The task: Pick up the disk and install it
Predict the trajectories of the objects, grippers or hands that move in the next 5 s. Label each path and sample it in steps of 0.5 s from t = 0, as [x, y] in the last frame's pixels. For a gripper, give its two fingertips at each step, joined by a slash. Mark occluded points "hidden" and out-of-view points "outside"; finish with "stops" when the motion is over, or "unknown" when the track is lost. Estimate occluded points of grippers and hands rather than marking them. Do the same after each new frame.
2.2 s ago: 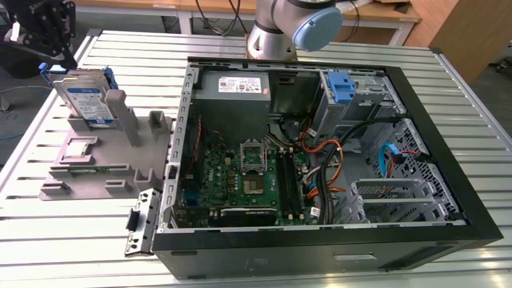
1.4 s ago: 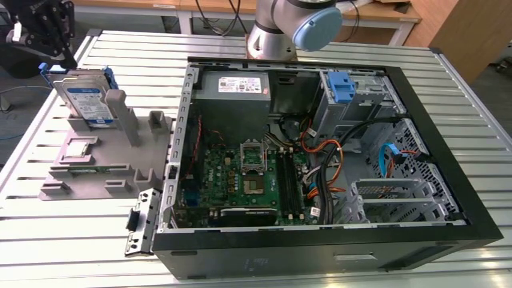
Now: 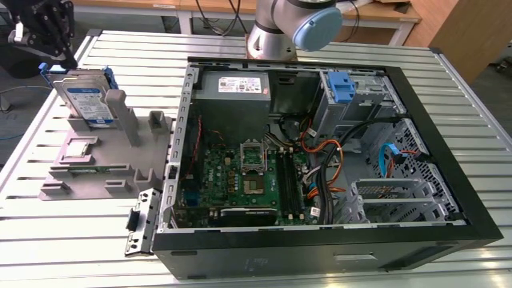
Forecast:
gripper: [71, 68]/[71, 68] [73, 68]/[73, 68] [73, 68]/[73, 68] [75, 66]/[71, 70] [77, 62]/[69, 73] [79, 60]/[67, 75] [81, 64]/[69, 79] [83, 67]/[71, 82] [85, 70]/[74, 86] [86, 73]/[76, 89] [87, 73]/[77, 89]

